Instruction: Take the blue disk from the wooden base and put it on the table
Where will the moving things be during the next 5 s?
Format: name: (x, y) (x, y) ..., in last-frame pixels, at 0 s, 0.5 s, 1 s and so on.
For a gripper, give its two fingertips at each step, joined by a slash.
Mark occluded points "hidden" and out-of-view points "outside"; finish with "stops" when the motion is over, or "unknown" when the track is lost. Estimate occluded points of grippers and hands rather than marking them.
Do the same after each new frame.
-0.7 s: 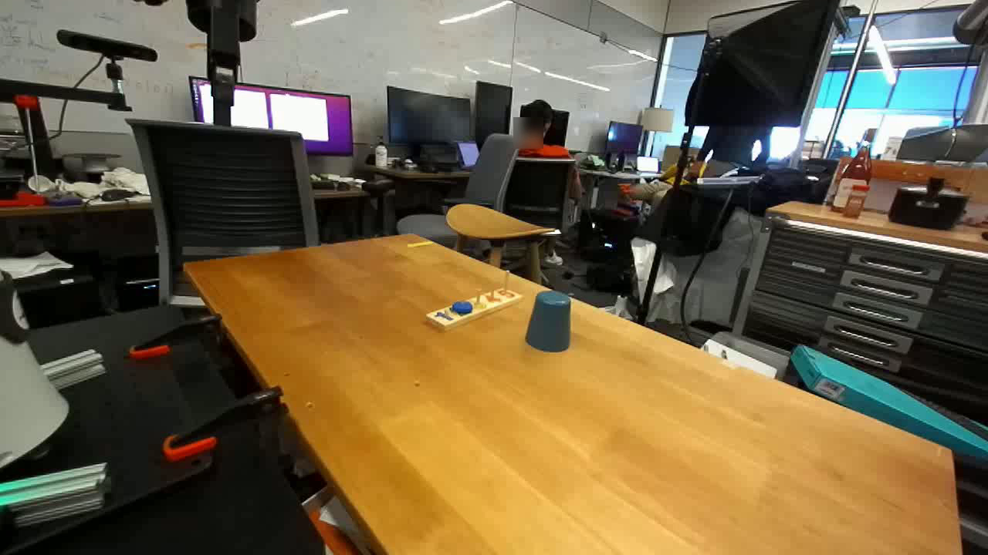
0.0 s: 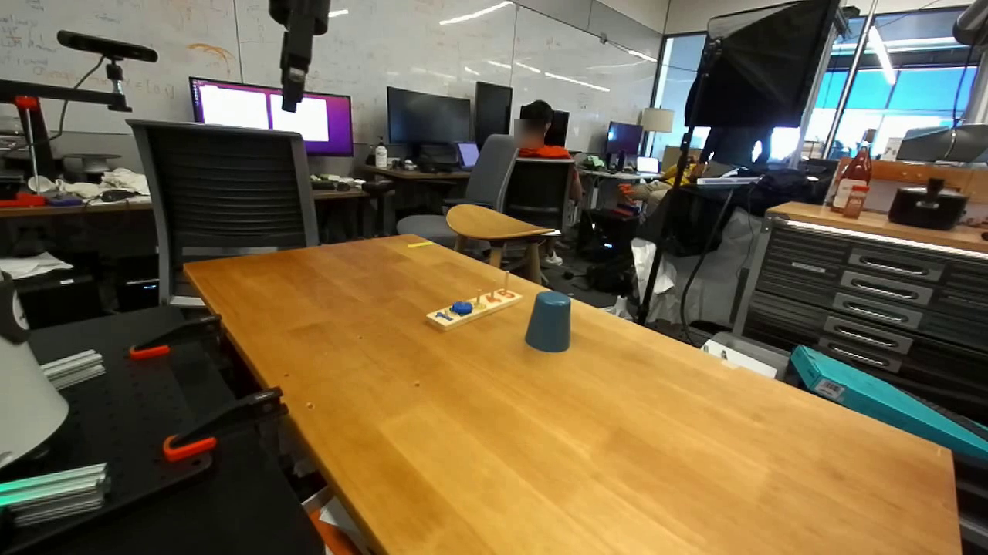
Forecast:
gripper: (295, 101)/(290, 112) (391, 123)/(383, 126) (404, 142)/(394, 144) (449, 197)/(437, 191) (460, 253)/(450, 240) (461, 283)/(453, 266) (463, 296)/(458, 278) (469, 309)/(465, 291) (466, 315)/(464, 304) (474, 297)/(472, 288) (504, 273)/(503, 265)

